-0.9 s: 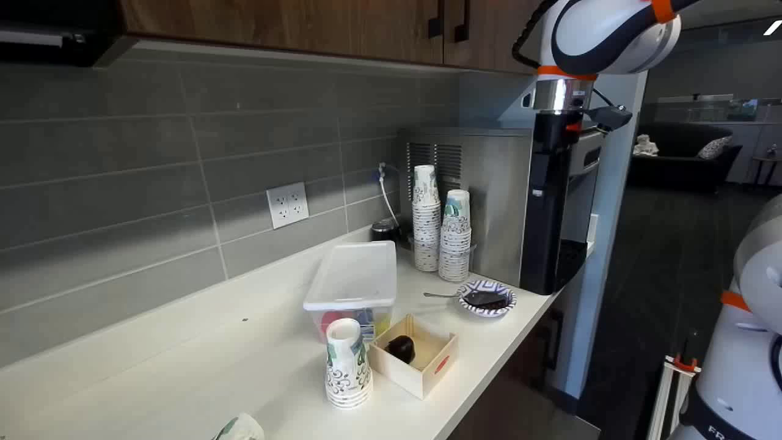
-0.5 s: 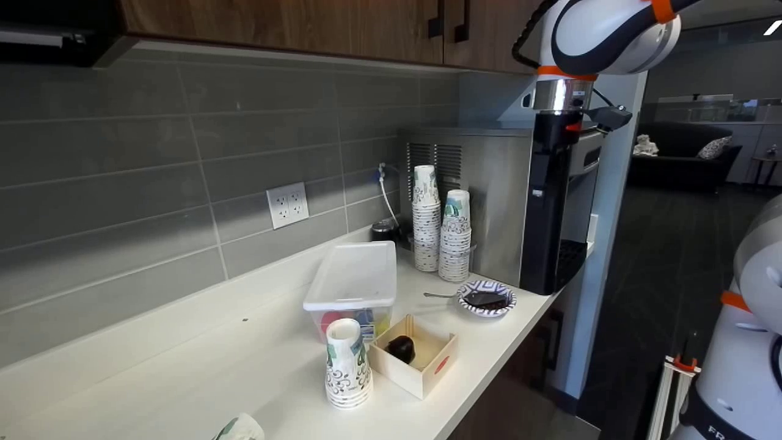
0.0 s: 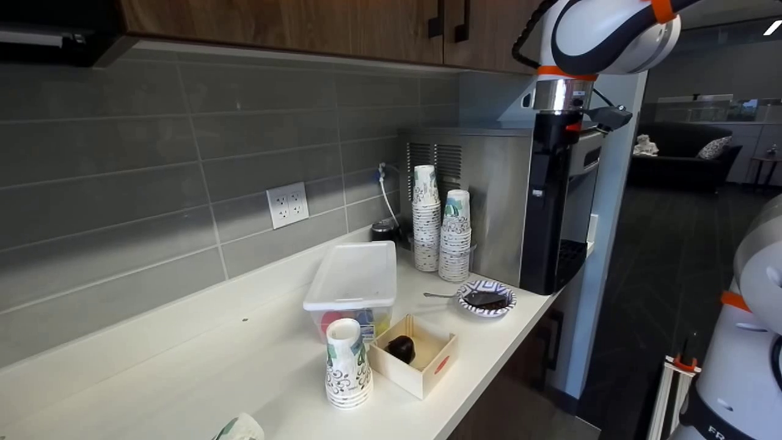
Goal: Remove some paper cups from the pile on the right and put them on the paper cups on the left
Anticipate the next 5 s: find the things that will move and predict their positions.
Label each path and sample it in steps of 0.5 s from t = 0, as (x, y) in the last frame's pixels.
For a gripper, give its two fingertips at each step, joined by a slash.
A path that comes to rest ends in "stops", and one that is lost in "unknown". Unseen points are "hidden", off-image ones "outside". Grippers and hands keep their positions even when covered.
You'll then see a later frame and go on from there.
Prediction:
small bunch of patterned paper cups: (457, 211) (457, 211) (457, 211) (457, 211) (457, 211) (457, 211) (457, 211) (457, 212) (463, 211) (470, 198) (463, 194)
gripper: (551, 198)/(538, 209) (534, 198)/(522, 211) (493, 190)/(479, 206) (480, 180)/(463, 199) (467, 184)/(451, 204) (456, 188)/(441, 207) (453, 197)/(445, 207) (452, 198)/(450, 200) (458, 198)/(456, 200) (467, 180)/(466, 181) (476, 165)/(475, 166)

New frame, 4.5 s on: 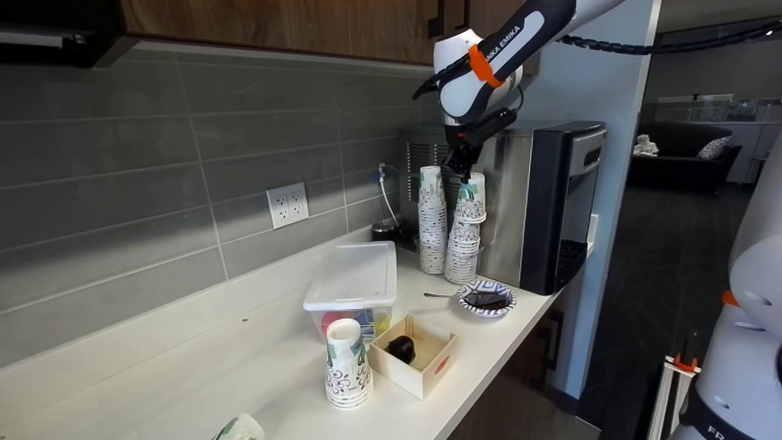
small bunch of patterned paper cups: (470, 198) (464, 195) (457, 191) (449, 190) (414, 221) (390, 247) (371, 269) (361, 279) (350, 289) (340, 299) (342, 316)
gripper: (467, 181)/(465, 182) (475, 166)/(474, 167) (474, 155)/(472, 156) (442, 169)/(441, 170) (409, 198)/(409, 199) (384, 224)/(385, 225) (365, 242)/(366, 243) (343, 248)/(345, 250) (340, 261)/(342, 263) (339, 270)/(341, 272) (338, 272)/(339, 274)

